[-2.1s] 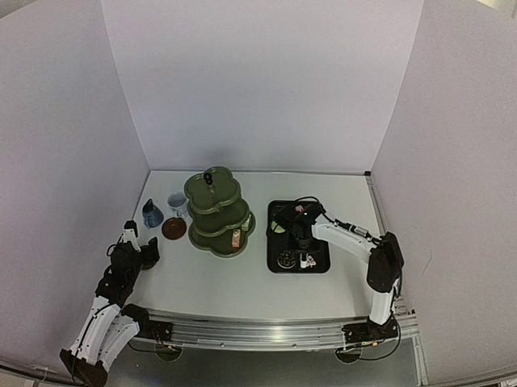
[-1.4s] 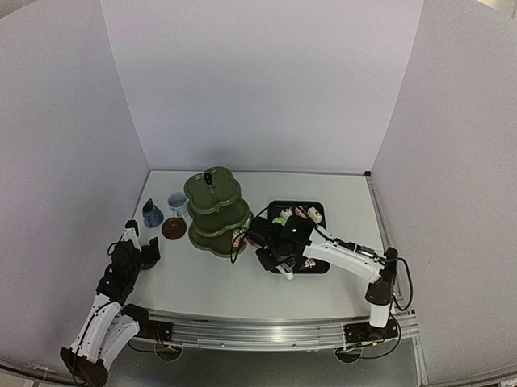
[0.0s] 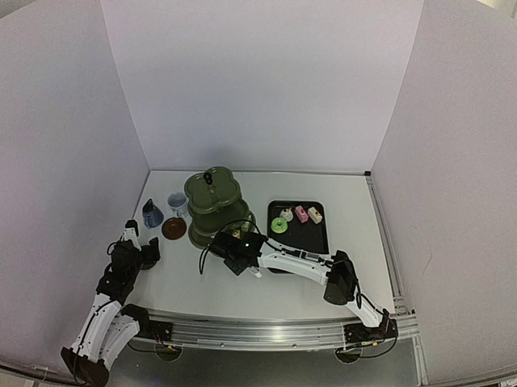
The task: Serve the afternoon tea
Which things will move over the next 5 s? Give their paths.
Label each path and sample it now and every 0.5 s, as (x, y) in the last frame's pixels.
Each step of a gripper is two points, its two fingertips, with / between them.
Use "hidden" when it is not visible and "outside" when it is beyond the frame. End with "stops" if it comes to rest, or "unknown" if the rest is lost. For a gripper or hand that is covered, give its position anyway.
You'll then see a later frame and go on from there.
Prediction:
metal serving tongs: (238, 258) (242, 259) (246, 260) (250, 261) (283, 255) (308, 250) (314, 241) (313, 239) (309, 233) (300, 224) (292, 215)
pink rectangular cake: (301, 214) (301, 214) (301, 214) (301, 214) (301, 214) (301, 214) hidden hidden hidden hidden (267, 177)
right gripper: (232, 259)/(239, 251) (235, 260)/(243, 251) (239, 261)/(248, 252) (243, 262)/(252, 253) (275, 255)/(286, 248) (301, 249)/(311, 243) (307, 241)/(318, 236) (307, 238)/(317, 234) (303, 233)/(312, 228) (295, 224)/(304, 220) (287, 216)/(296, 211)

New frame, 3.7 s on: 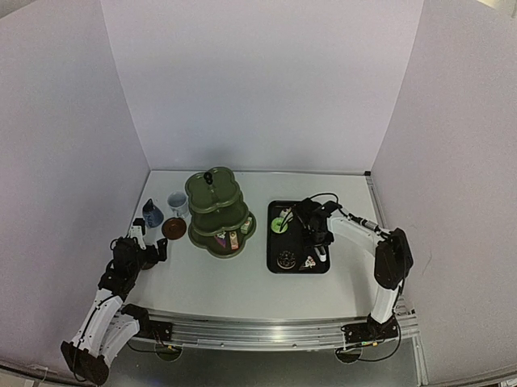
metal serving tongs: (313, 238) (305, 229) (296, 220) (288, 212) (275, 221) (263, 231) (258, 233) (258, 232) (259, 231) (269, 231) (325, 225)
pink rectangular cake: hidden hidden hidden (266, 177) (252, 191) (238, 205) (233, 210) stops
right gripper: (307, 237)/(317, 233) (299, 229)/(308, 224) (291, 221)/(300, 216) (283, 213)/(292, 209) (270, 222)/(278, 217) (257, 231)/(265, 225) (252, 233)/(260, 226) (252, 232)/(261, 225) (252, 231)/(262, 223) (263, 232)/(272, 224) (318, 226)/(329, 219)

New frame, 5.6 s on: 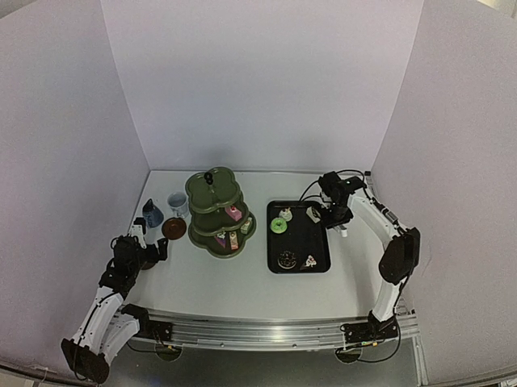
metal serving tongs: (329, 223) (328, 220) (328, 222) (327, 221) (296, 222) (249, 246) (234, 248) (229, 243) (227, 240) stops
cream rectangular cake: (314, 214) (314, 214) (314, 215) (312, 215) (273, 209) (213, 232) (203, 233) (202, 227) (202, 222) stops
right gripper: (324, 225)/(331, 216) (322, 223)/(330, 214) (323, 223)/(329, 215) (323, 223)/(328, 215) (292, 224)/(299, 217) (245, 249)/(251, 241) (230, 251)/(236, 243) (225, 246)/(231, 238) (223, 242)/(229, 234) stops

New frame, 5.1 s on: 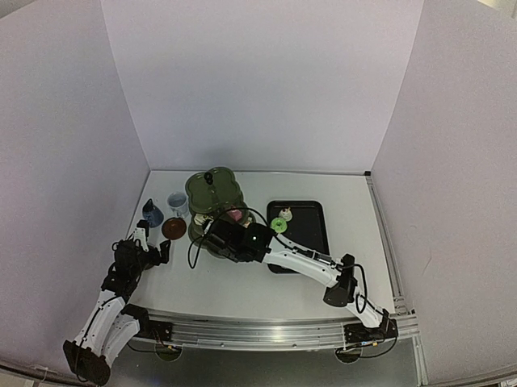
metal serving tongs: (229, 238) (246, 244) (276, 242) (302, 230) (296, 236) (295, 235) (294, 232) (293, 236) (294, 233) (286, 210) (271, 191)
green donut: (279, 225) (279, 225) (279, 225) (279, 225) (279, 224) (280, 223) (279, 222) (280, 221) (280, 217) (270, 189) (254, 167)
right gripper: (223, 241)/(231, 231) (240, 248)/(247, 238) (269, 245)/(278, 236) (296, 232)/(306, 226) (290, 235)/(301, 230) (289, 234)/(300, 229) (287, 231)/(298, 227) (286, 233)/(297, 229) (288, 232)/(298, 228) (281, 211)/(291, 207) (267, 193)/(277, 188)

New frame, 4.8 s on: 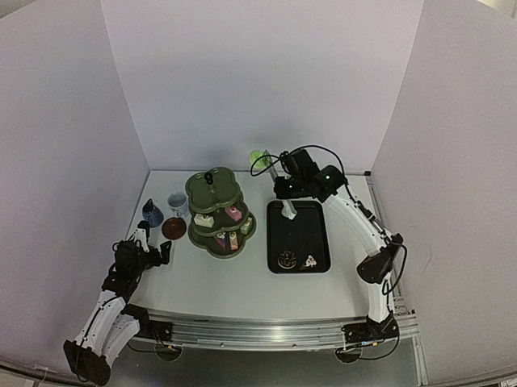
metal serving tongs: (276, 185) (266, 198) (257, 205) (251, 208) (251, 205) (259, 202) (282, 203) (298, 231) (307, 259) (306, 267) (307, 268)
green donut: (258, 160) (249, 176) hidden hidden hidden hidden hidden hidden hidden hidden hidden
right gripper: (272, 188)/(282, 184) (262, 198)/(271, 193) (253, 206)/(261, 200) (247, 209)/(256, 203) (246, 206)/(256, 200) (253, 204)/(264, 198) (276, 206)/(287, 200) (292, 232)/(303, 226) (301, 259)/(311, 252) (299, 267)/(309, 259) (301, 269)/(309, 260)

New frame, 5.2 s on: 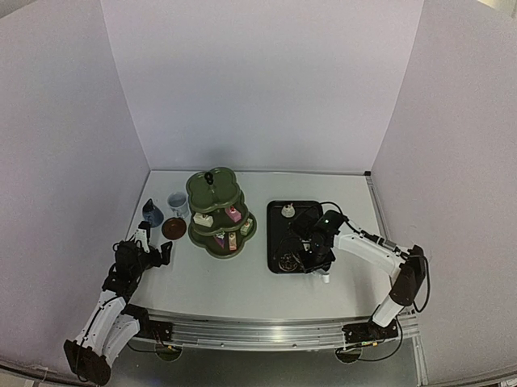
metal serving tongs: (308, 268) (307, 270) (303, 269) (295, 260) (267, 252) (228, 244) (234, 252) (235, 249) (235, 246) (230, 247) (226, 247)
chocolate sprinkle donut: (288, 262) (287, 259) (282, 256) (272, 246) (237, 235) (189, 225) (199, 235) (200, 229) (202, 223) (197, 223) (192, 223)
left gripper: (145, 222)/(170, 242) (145, 222)/(171, 242) (145, 223)/(171, 243) (145, 223)/(171, 243) (145, 223)/(171, 243) (145, 223)/(171, 243) (145, 223)/(170, 242) (147, 218)/(177, 240) (149, 213)/(183, 239) stops
right gripper: (302, 268)/(310, 260) (300, 270)/(308, 262) (297, 268)/(304, 261) (290, 261)/(297, 254) (263, 254)/(270, 246) (227, 247)/(233, 239) (229, 255)/(235, 247) (230, 251)/(236, 243) (230, 248)/(237, 240) (226, 249)/(233, 241) (222, 250)/(229, 242)

